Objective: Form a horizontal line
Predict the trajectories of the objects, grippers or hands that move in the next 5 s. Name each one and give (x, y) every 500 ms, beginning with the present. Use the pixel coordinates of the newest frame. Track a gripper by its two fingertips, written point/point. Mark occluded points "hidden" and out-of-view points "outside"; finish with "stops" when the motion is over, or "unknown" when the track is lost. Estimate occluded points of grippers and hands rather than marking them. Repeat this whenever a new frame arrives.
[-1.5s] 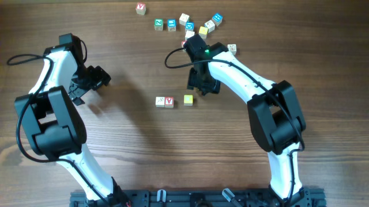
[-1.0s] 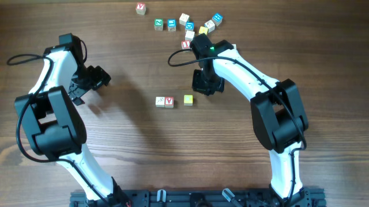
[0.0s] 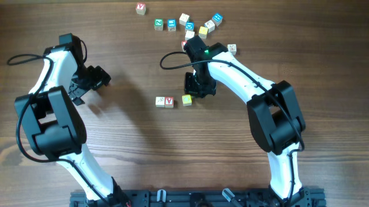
yellow block: (187, 100) (186, 100) (186, 101) (182, 102) (180, 103) stops
robot's right gripper: (193, 96)/(193, 96) (192, 96)/(192, 96) (192, 97)/(192, 97) (189, 100)/(189, 100) (188, 103)/(189, 103) (184, 100)/(184, 100) (184, 102)/(184, 102) (199, 96)/(199, 96) outside (182, 28)/(195, 29) (183, 36)/(196, 37)

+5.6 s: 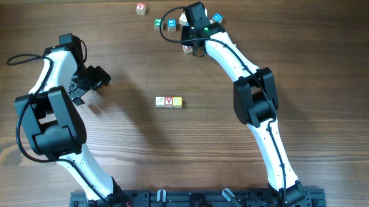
white block: hidden hidden (206, 83) (199, 95) (198, 98) (198, 98) (195, 99) (192, 99) (189, 100) stops
robot's right gripper: (187, 36)/(193, 37) (202, 52)/(210, 53) (204, 88)/(212, 88) (192, 94)/(203, 93) (194, 84)/(207, 84) (209, 94)/(209, 94) (200, 99)/(200, 99) (199, 95)/(200, 95) (193, 99)/(193, 99) (195, 102)/(195, 102) (195, 102)/(195, 102)

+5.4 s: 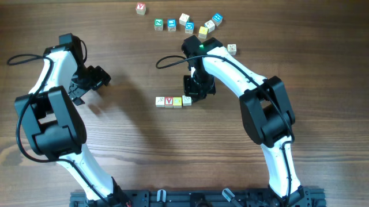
robot's right gripper: (193, 101)/(193, 101) (192, 100)/(192, 100) (200, 85)/(200, 85) (187, 79)/(187, 79) (183, 88)/(184, 88) (186, 94)/(186, 94) (190, 90)/(190, 90) (210, 100)/(210, 100) (192, 113)/(192, 113) (185, 111)/(186, 111) (183, 114)/(183, 114)

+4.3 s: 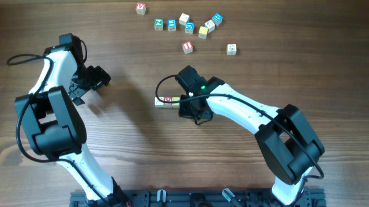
robot's right gripper: (187, 114)/(187, 114) (183, 114)/(183, 114) (182, 113)/(183, 113) (183, 114)/(184, 114) (183, 114)/(183, 114) (182, 112)/(182, 112) (183, 112)/(183, 112) (183, 111)/(183, 111) (182, 110)/(182, 110) (183, 110)/(183, 110) (206, 106)/(209, 107)

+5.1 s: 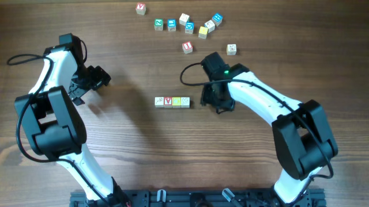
robot's right gripper: (206, 102)/(222, 106) (201, 85)/(226, 90) (203, 70)/(229, 75) (204, 65)/(229, 71) (204, 65)/(229, 71) (204, 65)/(229, 71) (208, 54)/(208, 55) (196, 22)/(196, 22) (188, 23)/(193, 22) (176, 34)/(194, 28) (188, 45)/(194, 43)

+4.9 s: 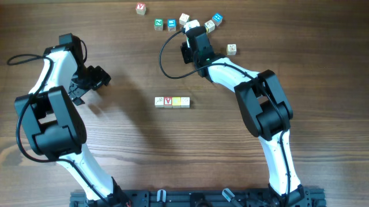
red letter I block: hidden hidden (202, 94) (200, 97) (198, 99) (198, 98) (197, 100) (197, 101) stops
robot's right gripper: (186, 44)/(194, 41) (204, 43)/(212, 42) (200, 88)/(207, 89) (196, 92)/(203, 93) (194, 94)/(203, 96) (197, 84)/(205, 86) (200, 91)/(203, 92) (198, 89)/(203, 91) (207, 93)/(213, 95) (208, 96)/(209, 97) (203, 101)/(203, 101)

